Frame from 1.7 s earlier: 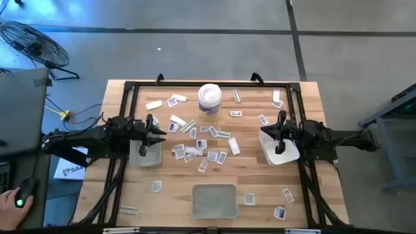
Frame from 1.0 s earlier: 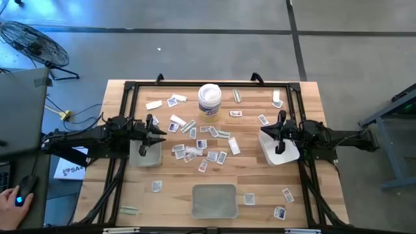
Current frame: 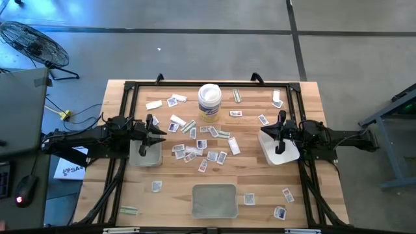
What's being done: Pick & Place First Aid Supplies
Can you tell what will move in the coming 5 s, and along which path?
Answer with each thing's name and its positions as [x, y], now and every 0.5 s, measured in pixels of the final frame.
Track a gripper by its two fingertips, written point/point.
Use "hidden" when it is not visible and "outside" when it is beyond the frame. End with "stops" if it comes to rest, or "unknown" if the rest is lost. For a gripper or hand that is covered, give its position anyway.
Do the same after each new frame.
robot's right gripper: [260, 129]/[260, 128] [260, 129]/[260, 128] [260, 129]/[260, 128] [264, 123]/[264, 123] [269, 118]/[269, 117] [247, 107]/[248, 107] [242, 101]/[242, 101] [241, 112]/[242, 109] [233, 120]/[234, 116] stops

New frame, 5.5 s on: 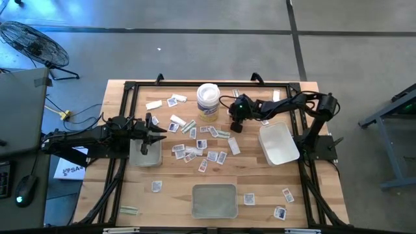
robot's right gripper: [233, 116]/[234, 114] [236, 119]/[236, 119] [240, 127]/[240, 127] [240, 130]/[240, 130] [238, 130]/[239, 128] [234, 130]/[235, 127] [234, 129]/[235, 125] [237, 130]/[238, 127] [238, 131]/[239, 128] [239, 130]/[239, 129] [240, 128]/[240, 128]

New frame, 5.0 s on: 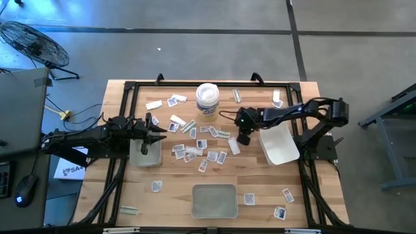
robot's right gripper: [240, 128]/[240, 128] [248, 132]/[248, 132] [270, 132]/[270, 132] [269, 139]/[270, 138] [261, 124]/[264, 121] [258, 116]/[260, 115] [257, 117]/[260, 116] [258, 119]/[260, 118] [259, 119]/[259, 119] [251, 116]/[251, 116] [247, 118]/[247, 118]

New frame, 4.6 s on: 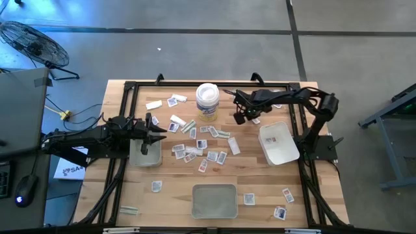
small gray-printed packet: [254, 118] hidden hidden hidden hidden [268, 144] hidden hidden hidden hidden [268, 144]
robot's right gripper: [250, 116]/[250, 116] [249, 120]/[249, 120] [267, 130]/[267, 130] [270, 139]/[270, 139] [259, 136]/[262, 135] [243, 112]/[245, 111] [230, 121]/[232, 119] [229, 148]/[230, 146] [232, 154]/[232, 150] [235, 155]/[234, 152] [235, 156]/[234, 153]

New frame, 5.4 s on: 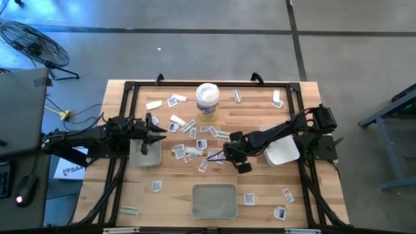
white gauze roll: hidden hidden hidden [212, 164] [211, 193] [211, 194] [214, 193] stops
robot's right gripper: [235, 153]/[235, 151] [235, 149]/[235, 149] [225, 153]/[225, 153] [216, 171]/[216, 171] [216, 194]/[216, 194] [216, 196]/[215, 195] [215, 196]/[213, 192] [203, 163]/[203, 160] [215, 144]/[215, 140] [227, 139]/[227, 134] [226, 139]/[226, 135]

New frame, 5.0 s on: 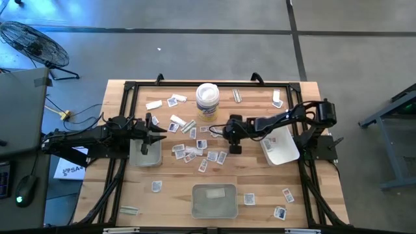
green-striped bandage pack: [221, 133] [222, 135] [221, 133] [218, 147] [232, 154] [239, 160] [233, 167] [221, 185] [212, 199] [217, 195] [220, 194]
small red-printed packet: [216, 133] [217, 134] [218, 133] [216, 148] [228, 152] stops
robot's right gripper: [226, 139]/[226, 135] [229, 137]/[229, 137] [230, 138]/[230, 138] [227, 151]/[227, 151] [233, 162]/[233, 162] [253, 157]/[253, 157] [230, 168]/[230, 168] [225, 193]/[225, 193] [222, 197]/[222, 197] [225, 196]/[224, 193] [213, 183]/[213, 178]

